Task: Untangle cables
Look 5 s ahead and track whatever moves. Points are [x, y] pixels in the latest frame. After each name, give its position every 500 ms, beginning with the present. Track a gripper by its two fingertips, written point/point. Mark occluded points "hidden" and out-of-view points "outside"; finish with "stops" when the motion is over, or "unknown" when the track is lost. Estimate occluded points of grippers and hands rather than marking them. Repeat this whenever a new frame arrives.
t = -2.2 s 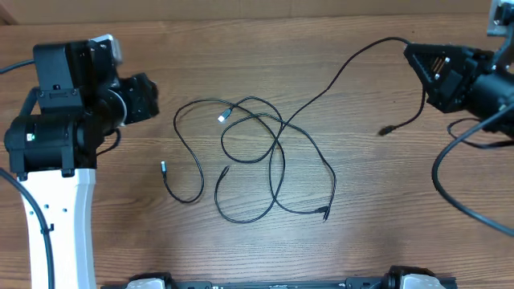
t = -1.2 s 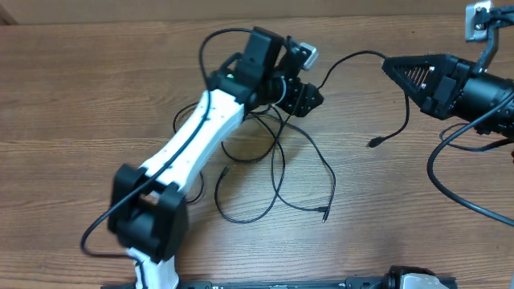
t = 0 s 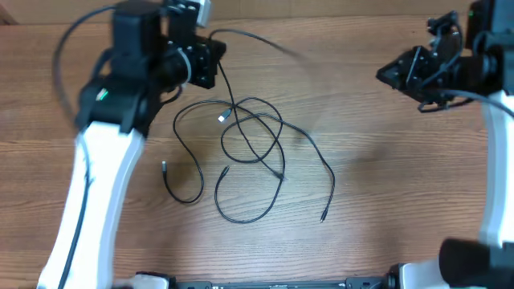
black cable with black plugs: [251, 90] [189, 68] [141, 104] [60, 60] [24, 108] [19, 102] [31, 123] [33, 130] stops
robot's left gripper: [222, 45]/[222, 45] [192, 21]/[192, 21] [137, 11]/[137, 11] outside outside outside [3, 88]/[9, 80] [20, 100]/[47, 71] outside/[19, 41] [116, 87]/[150, 76] [162, 102]/[194, 104]
robot's right gripper: [376, 76]/[392, 85] [357, 78]/[381, 92] [347, 81]/[373, 94] [347, 79]/[373, 92] [347, 79]/[373, 92] [347, 80]/[373, 93] [336, 86]/[362, 97] [333, 84]/[360, 95] [334, 82]/[363, 93] stops

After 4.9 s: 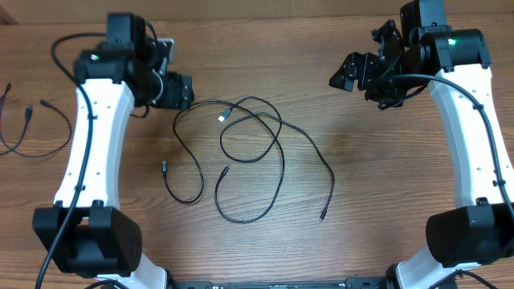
black cable with silver plug: [226, 159] [226, 159] [227, 159] [227, 160] [221, 145] [198, 91] [149, 59] [90, 80] [40, 107] [40, 113] [43, 110]
robot's left gripper: [160, 98]/[192, 98] [177, 112]/[201, 118] [176, 121]/[199, 126] [182, 132]/[189, 133] [178, 104]/[178, 104] [163, 6]/[163, 6] outside outside outside outside outside
robot's right gripper: [333, 84]/[364, 95] [334, 87]/[365, 98] [334, 89]/[366, 99] [335, 89]/[367, 99] [336, 89]/[368, 99] [336, 91]/[369, 101] [336, 93]/[369, 103] [336, 94]/[369, 104] stops

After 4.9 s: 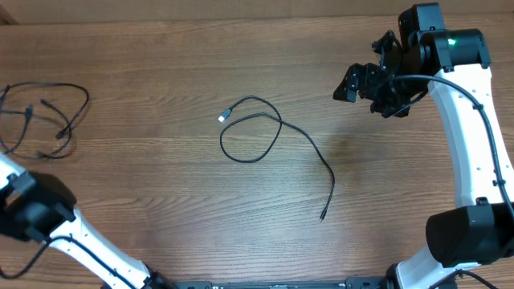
black cable with silver plug: [42, 108] [48, 118] stops
black cable with blue USB plug: [275, 140] [275, 140] [275, 140] [275, 140] [275, 140] [275, 140] [275, 140] [275, 140] [275, 140] [241, 131] [199, 118]
robot's left gripper: outside outside outside/[10, 37] [136, 62]/[182, 48] [217, 74]/[264, 72] [277, 98]/[318, 98] [292, 135]/[327, 136] [297, 155]/[334, 157] [307, 167]/[340, 173] [319, 172]/[320, 172] [272, 134]/[273, 134]
robot's right gripper: [337, 97]/[369, 108] [337, 96]/[369, 107] [336, 92]/[369, 104] [335, 93]/[370, 105] [362, 83]/[395, 103] [413, 81]/[442, 110] stops

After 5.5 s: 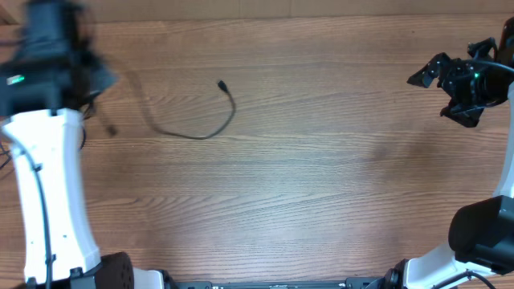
black cable with blue USB plug: [157, 106] [70, 162] [59, 162] [66, 154] [75, 147] [83, 140] stops
robot's left gripper: [85, 85]/[85, 85] outside outside [60, 109]/[101, 87] [56, 112]/[99, 83] [67, 114]/[117, 91] [74, 115]/[124, 94] [82, 108]/[128, 87] [91, 105]/[134, 84] [98, 106]/[139, 84] [101, 106]/[140, 85]
robot's right gripper: [410, 82]/[439, 110] [398, 82]/[429, 107] [395, 83]/[427, 108] [394, 85]/[426, 109] [394, 87]/[426, 111] [372, 94]/[401, 111] [401, 101]/[448, 112] [417, 127]/[469, 135] [446, 132]/[508, 130] [407, 141]/[456, 132] [384, 156]/[425, 149]

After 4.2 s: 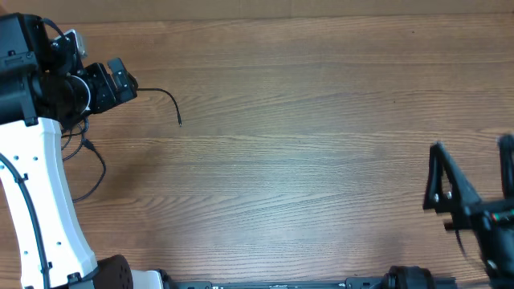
robot's left gripper: [94, 105]/[136, 84] [100, 106]/[140, 84] [101, 106]/[140, 85] [101, 106]/[140, 85] [101, 106]/[140, 85] [101, 106]/[141, 85] [138, 120]/[188, 116] [136, 144]/[182, 143] [125, 152]/[171, 150] [137, 171]/[178, 166] [140, 171]/[181, 168]
robot's right gripper: [441, 144]/[504, 135] [393, 153]/[439, 142] [380, 156]/[420, 151] [370, 161]/[406, 160] stops

